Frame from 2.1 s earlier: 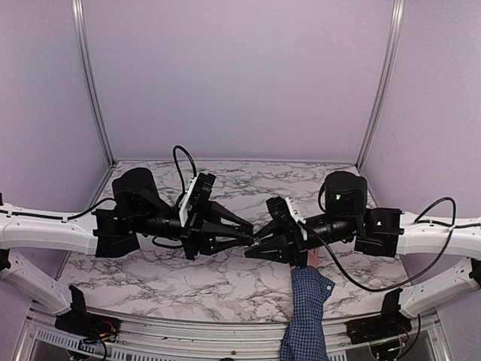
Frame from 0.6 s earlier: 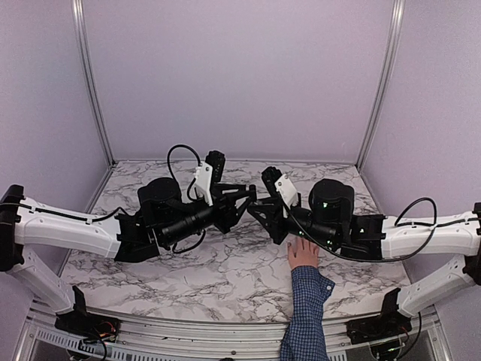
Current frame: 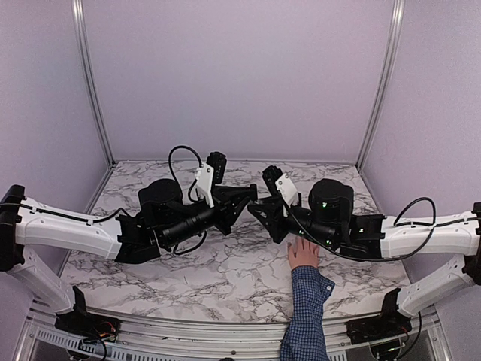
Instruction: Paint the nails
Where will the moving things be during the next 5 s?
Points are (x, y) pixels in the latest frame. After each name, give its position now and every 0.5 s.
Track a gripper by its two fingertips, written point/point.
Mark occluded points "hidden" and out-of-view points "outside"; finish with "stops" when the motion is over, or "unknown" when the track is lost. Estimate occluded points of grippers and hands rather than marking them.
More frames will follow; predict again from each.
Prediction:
nail polish bottle with black cap: (253, 196) (251, 198) (252, 202) (254, 221) (253, 256) (249, 252) (246, 222) (249, 201) (248, 200) (250, 202) (251, 203)
robot's left gripper: (249, 190)/(251, 192) (246, 188)/(253, 193) (251, 192)/(254, 194) (257, 208)/(258, 212) (262, 252)/(260, 256) (255, 239)/(252, 247) (227, 185)/(231, 200) (227, 184)/(235, 193) (243, 181)/(253, 187) (246, 183)/(255, 187) (246, 188)/(256, 194)
robot's right gripper: (249, 208)/(252, 205) (247, 211)/(250, 207) (247, 213)/(250, 209) (248, 230)/(249, 225) (251, 273)/(248, 267) (246, 265)/(244, 259) (239, 235)/(240, 229) (245, 213)/(248, 209) (245, 215)/(248, 211) stops

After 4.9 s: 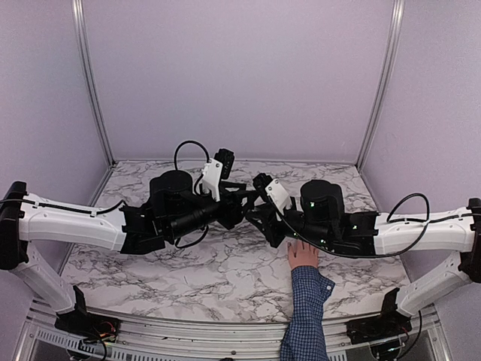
nail polish bottle with black cap: (250, 202) (253, 209) (256, 215) (257, 232) (254, 238) (252, 221) (251, 207) (252, 201) (254, 196) (253, 198) (255, 203)
robot's left gripper: (245, 187)/(257, 194) (252, 192)/(256, 194) (259, 196)/(261, 200) (263, 221)/(263, 226) (261, 228)/(260, 233) (236, 194)/(241, 210) (240, 191)/(251, 204) (246, 189)/(257, 197) (246, 189)/(256, 195) (251, 192)/(254, 194) (257, 199)/(259, 201)
robot's right gripper: (247, 215)/(250, 212) (248, 215)/(252, 211) (250, 222)/(252, 217) (252, 246)/(251, 240) (250, 254)/(249, 248) (248, 233)/(248, 227) (249, 217)/(252, 213) (253, 206)/(257, 203) (250, 209)/(253, 205) (248, 209)/(252, 206) (251, 215)/(253, 211)

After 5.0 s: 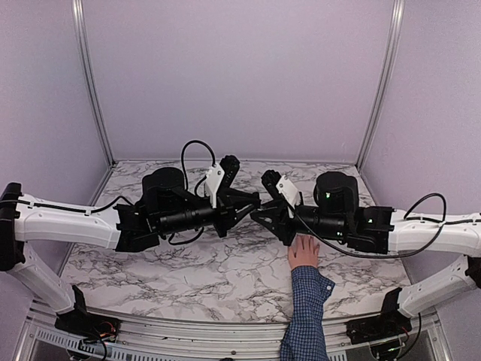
nail polish bottle with black cap: (256, 204) (258, 226) (256, 236) (250, 230) (245, 218) (247, 216) (248, 217) (247, 216) (246, 216) (245, 211) (245, 208)
robot's left gripper: (257, 200)/(259, 203) (261, 223)/(261, 227) (259, 234)/(259, 239) (251, 226)/(251, 230) (231, 198)/(238, 210) (237, 196)/(247, 207) (240, 198)/(250, 209) (243, 200)/(253, 211) (247, 205)/(250, 208) (245, 200)/(248, 203) (244, 195)/(247, 197)
robot's right gripper: (251, 216)/(253, 212) (250, 242)/(251, 237) (250, 256)/(249, 250) (246, 246)/(245, 240) (241, 231)/(241, 226) (244, 228)/(246, 224) (244, 230)/(246, 226) (241, 227)/(243, 222) (240, 227)/(242, 223) (238, 223)/(242, 212) (238, 221)/(242, 212)

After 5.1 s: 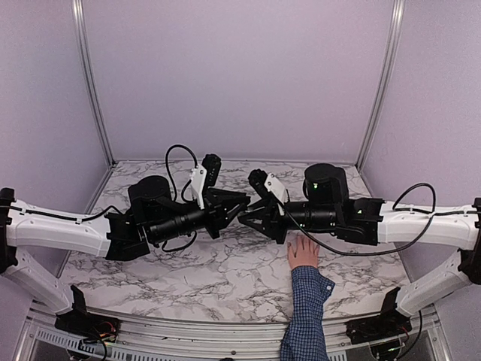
nail polish bottle with black cap: (245, 207) (248, 213) (251, 227) (252, 235) (249, 224) (243, 223) (239, 219) (235, 214) (230, 211) (217, 216) (219, 226)
robot's left gripper: (245, 196)/(247, 198) (247, 203)/(249, 206) (252, 220)/(253, 224) (253, 230)/(252, 235) (233, 200)/(234, 219) (237, 208)/(240, 228) (239, 225)/(240, 231) (239, 221)/(240, 226) (221, 204)/(223, 206) (212, 214)/(215, 216) (214, 224)/(217, 225)
robot's right gripper: (239, 219)/(242, 214) (243, 225)/(244, 220) (247, 241)/(246, 236) (248, 251)/(247, 245) (247, 232)/(247, 226) (241, 238)/(241, 233) (239, 243)/(239, 237) (240, 243)/(240, 231) (253, 234)/(262, 205) (276, 215)/(295, 196) (276, 217)/(296, 200)

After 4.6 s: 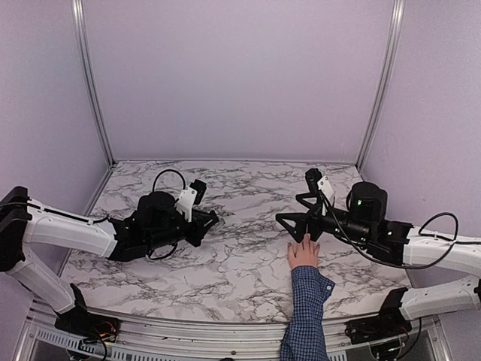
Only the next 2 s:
nail polish bottle with black cap: (217, 218) (219, 229) (220, 238) stops
robot's left gripper: (212, 217)/(215, 218) (215, 226)/(218, 227) (217, 237)/(220, 238) (213, 229)/(226, 237) (190, 189)/(214, 197)
robot's right gripper: (277, 216)/(297, 198) (276, 218)/(296, 200) (275, 220)/(295, 202) (274, 218)/(294, 201) (272, 200)/(294, 191)

